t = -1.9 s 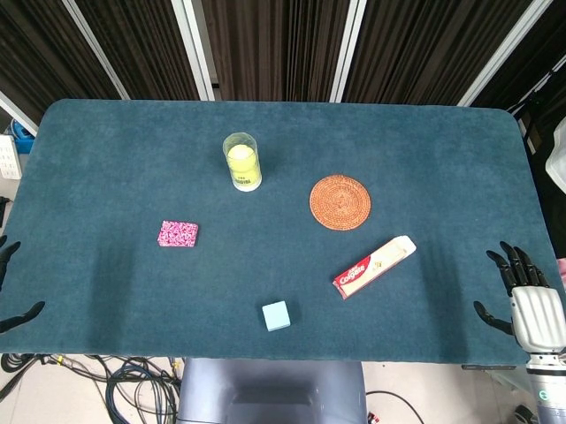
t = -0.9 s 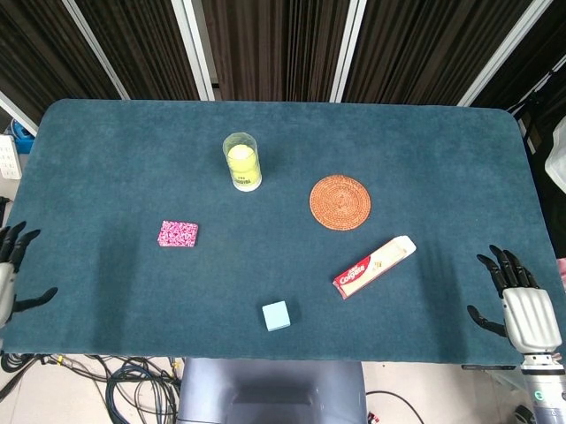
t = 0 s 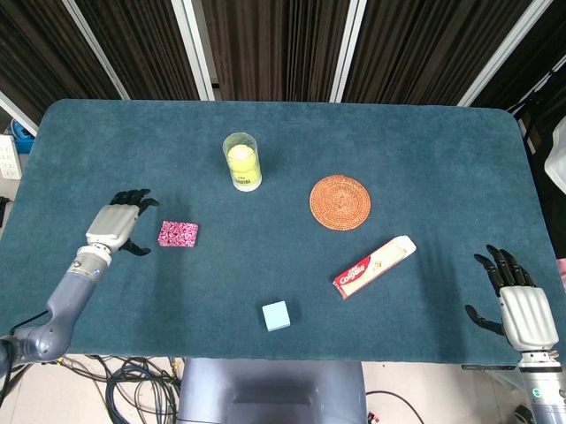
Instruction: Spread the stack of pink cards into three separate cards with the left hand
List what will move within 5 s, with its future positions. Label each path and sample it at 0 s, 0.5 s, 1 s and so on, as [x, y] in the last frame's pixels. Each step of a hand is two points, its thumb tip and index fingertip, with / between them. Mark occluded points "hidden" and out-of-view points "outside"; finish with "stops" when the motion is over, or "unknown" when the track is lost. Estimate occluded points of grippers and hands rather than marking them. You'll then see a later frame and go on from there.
pink patterned card: [178, 234] [178, 234] [178, 234] [178, 234] [178, 234] [178, 234] [179, 233] [180, 233] [176, 238] [165, 255] [163, 269]
left robot hand: [149, 250]/[158, 204] [162, 250]/[171, 207] [172, 250]/[181, 215] [177, 249]/[185, 220] [177, 249]/[184, 221] [177, 248]/[184, 221] [178, 247]/[184, 221] [179, 246]/[185, 220] [175, 251]/[184, 225] [163, 269]/[172, 242] [160, 284]/[169, 257]

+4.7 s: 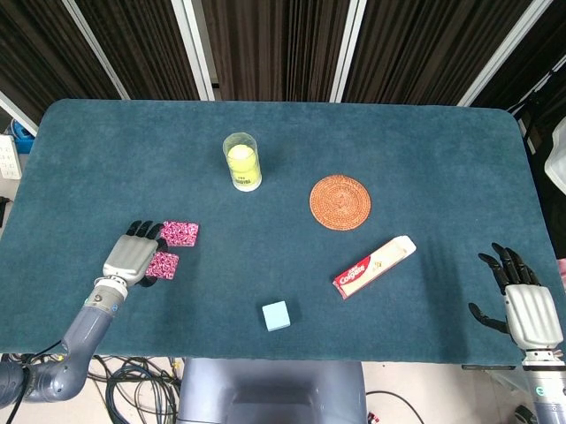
pink patterned card: [158, 264] [165, 273] stops
pink patterned card: [179, 234] [179, 234] [179, 234] [179, 234] [179, 234] [179, 234] [179, 234] [179, 234] [178, 233] [177, 231] [171, 219]
left robot hand: [156, 278]/[164, 251] [164, 287]/[172, 261] [162, 291]/[175, 256] [162, 260]/[171, 220] [171, 253]/[180, 215] [177, 248]/[186, 216] [180, 248]/[187, 222] [181, 246]/[187, 223] [180, 246]/[186, 222] [178, 244]/[185, 219] [173, 233]/[180, 208]

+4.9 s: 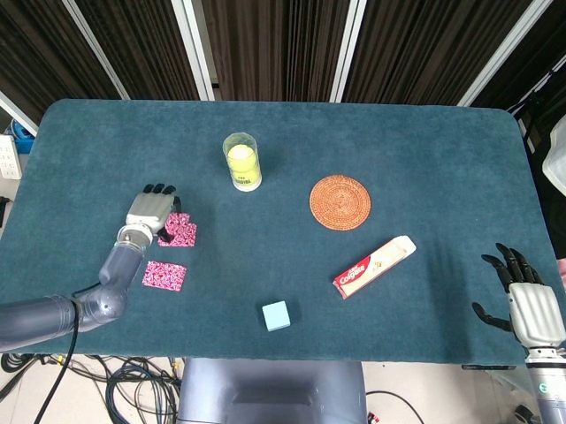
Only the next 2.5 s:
pink patterned card: [171, 223] [174, 201] [184, 200] stops
left robot hand: [172, 238]/[180, 212] [177, 215]/[183, 190] [186, 214]/[192, 190] [189, 213]/[197, 182] [155, 230]/[161, 182] [121, 247]/[123, 184]

